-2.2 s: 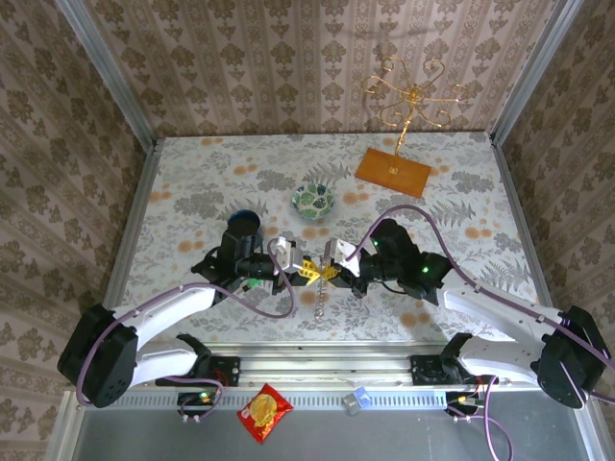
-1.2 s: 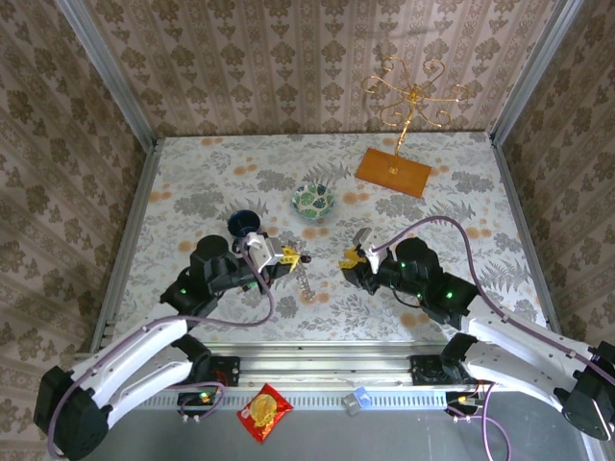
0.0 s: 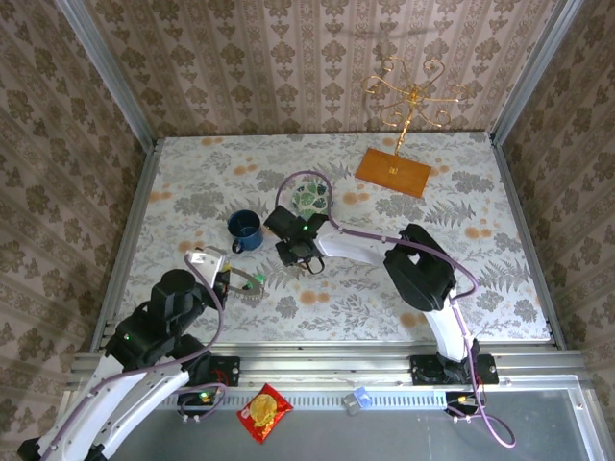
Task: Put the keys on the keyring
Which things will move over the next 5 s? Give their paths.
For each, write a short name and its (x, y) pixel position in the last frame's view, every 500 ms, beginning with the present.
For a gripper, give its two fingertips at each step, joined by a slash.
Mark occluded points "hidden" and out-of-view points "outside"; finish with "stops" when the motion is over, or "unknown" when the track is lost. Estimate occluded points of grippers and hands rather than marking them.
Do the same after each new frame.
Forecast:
large metal keyring: (244, 281) (243, 282) (243, 282) (251, 278) (278, 274) (302, 275) (311, 279) (320, 283) (325, 279) stops
key with black tag: (299, 266) (296, 267) (295, 268) (298, 270) hidden (345, 274) (336, 270) (328, 267) (327, 264) stops
robot's left gripper: (226, 266)/(227, 266) (226, 265)/(226, 265) (226, 265)/(226, 265) (233, 263)/(233, 263) (267, 257)/(267, 257) (301, 258)/(301, 259) (314, 266)/(314, 266) (320, 267)/(320, 267) stops
robot's right gripper: (288, 255)/(299, 250) (287, 254)/(295, 251) (294, 255)/(296, 253) (306, 255)/(306, 255) (335, 264)/(336, 264) (343, 267)/(343, 267) (330, 271)/(330, 271) (326, 261)/(326, 261) (327, 258)/(327, 258) stops

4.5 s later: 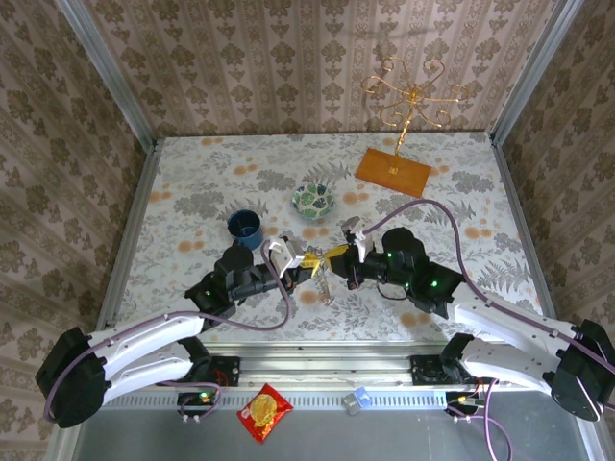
large metal keyring: (322, 278) (324, 279) (323, 282) (328, 286) (321, 292) (325, 300) (324, 300) (320, 300) stops
key with black tag: (326, 262) (326, 260) (324, 263) (326, 266) (317, 273) (321, 283) (321, 286) (324, 288) (322, 289) hidden (316, 286)
robot's left gripper: (319, 261)/(319, 261) (319, 262)/(319, 262) (318, 265)/(318, 266) (319, 270)/(319, 271) (320, 279)/(320, 279) (324, 287)/(324, 287) (324, 284)/(324, 284) (311, 274)/(316, 287) (312, 281)/(314, 292) (316, 288)/(316, 292) (317, 285)/(317, 285)
robot's right gripper: (326, 255)/(326, 255) (325, 254)/(326, 253) (324, 257)/(325, 257) (326, 258)/(333, 254) (335, 280)/(340, 267) (329, 288)/(331, 280) (327, 287)/(327, 286) (325, 284)/(325, 284) (320, 288)/(320, 288) (318, 290)/(318, 290) (325, 287)/(327, 273)

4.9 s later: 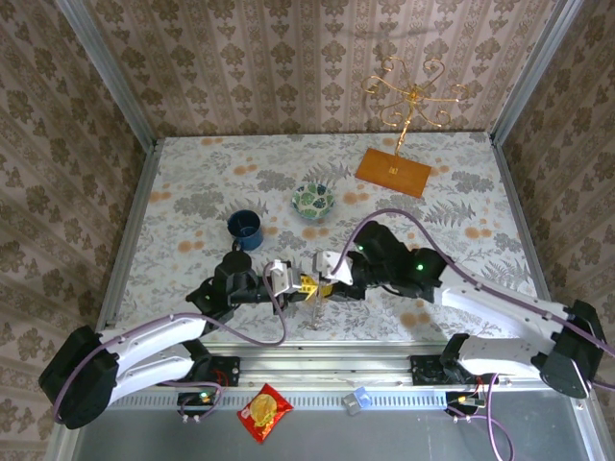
key with black tag: (316, 288) (316, 279) (316, 278) (316, 276) (316, 274) (316, 273) (316, 272) (317, 272) (317, 272) (329, 307) (364, 311)
robot's left gripper: (317, 286)/(317, 286) (315, 281)/(315, 281) (315, 280)/(315, 280) (315, 279)/(315, 279) (315, 278)/(315, 278) (317, 275)/(317, 276) stops
robot's right gripper: (322, 290)/(322, 275) (329, 284)/(335, 275) (322, 282)/(327, 278) (323, 280)/(323, 280) (321, 280)/(323, 279) (328, 278)/(335, 268) (326, 281)/(329, 276) (325, 278)/(327, 275) (323, 279)/(323, 278) (329, 275)/(332, 269) (336, 274)/(341, 267)

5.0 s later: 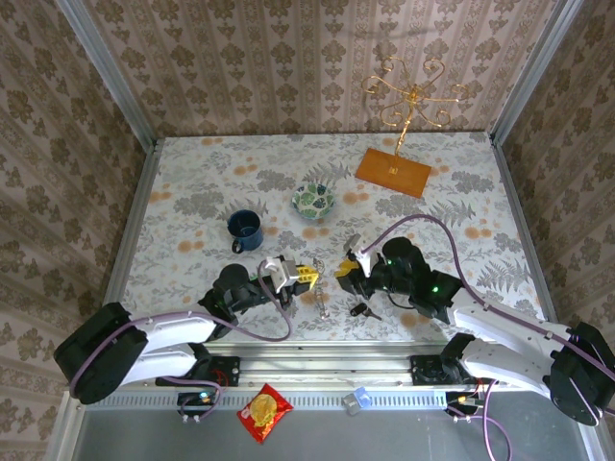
large metal keyring: (320, 289) (318, 291) (320, 296) (319, 296) (317, 294) (316, 302) stops
robot's left gripper: (317, 273)/(317, 274) (316, 277)/(316, 277) (318, 279)/(318, 279) (317, 277)/(318, 279) (313, 277)/(315, 285) (313, 284)/(314, 287) (314, 288)/(314, 288) (315, 287)/(315, 287) (315, 286)/(315, 286) (315, 284)/(316, 288) (315, 290)/(315, 290)
robot's right gripper: (335, 274)/(341, 266) (330, 280)/(334, 270) (322, 281)/(323, 275) (320, 279)/(320, 279) (320, 280)/(320, 279) (314, 285)/(314, 284) (314, 288)/(314, 283) (323, 288)/(324, 277) (317, 284)/(317, 282) (318, 285)/(318, 285) (316, 289)/(316, 288)

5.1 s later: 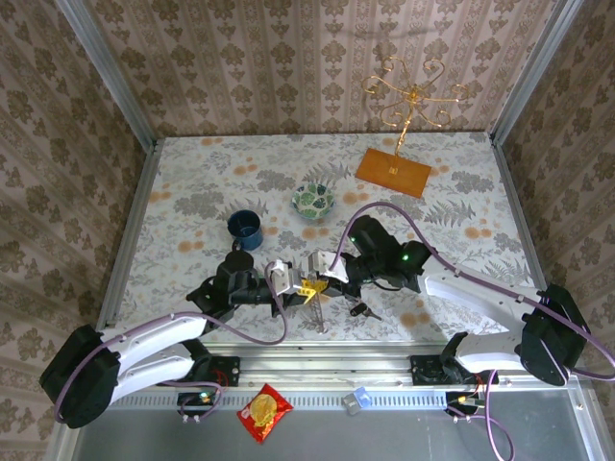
key with black tag: (364, 311) (364, 311) (364, 311) (364, 311) (364, 311) (364, 311) (364, 311) (340, 291) (325, 284) (351, 302) (357, 314)
robot's right gripper: (316, 289)/(316, 289) (343, 270)/(352, 262) (373, 305)/(385, 305) (361, 309)/(371, 309) (366, 307)/(371, 307) (367, 307)/(370, 306) (367, 305)/(367, 305) (346, 279)/(347, 279) (329, 278)/(329, 278) (357, 296)/(357, 296) (361, 306)/(361, 306)

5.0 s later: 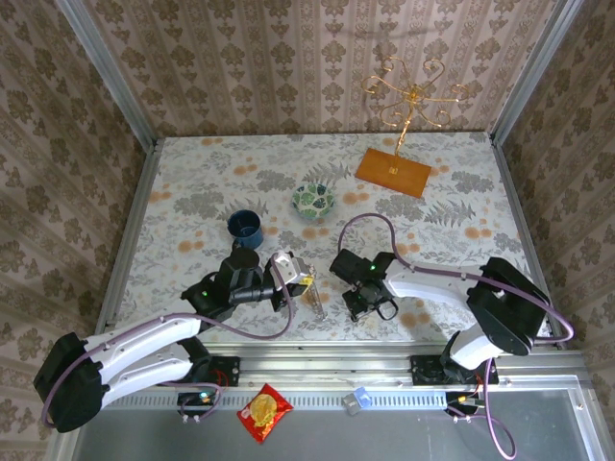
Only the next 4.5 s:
key with black tag: (357, 314) (356, 312) (356, 312) (355, 310) (354, 307) (340, 295) (326, 282) (319, 278) (327, 279) (327, 281)
robot's right gripper: (361, 306)/(361, 306) (356, 306)/(360, 303) (357, 305)/(359, 304) (357, 305)/(359, 304) (356, 300)/(356, 300) (345, 283)/(345, 282) (336, 275)/(337, 274) (321, 272)/(322, 271) (324, 275)/(324, 275) (328, 276)/(328, 276)

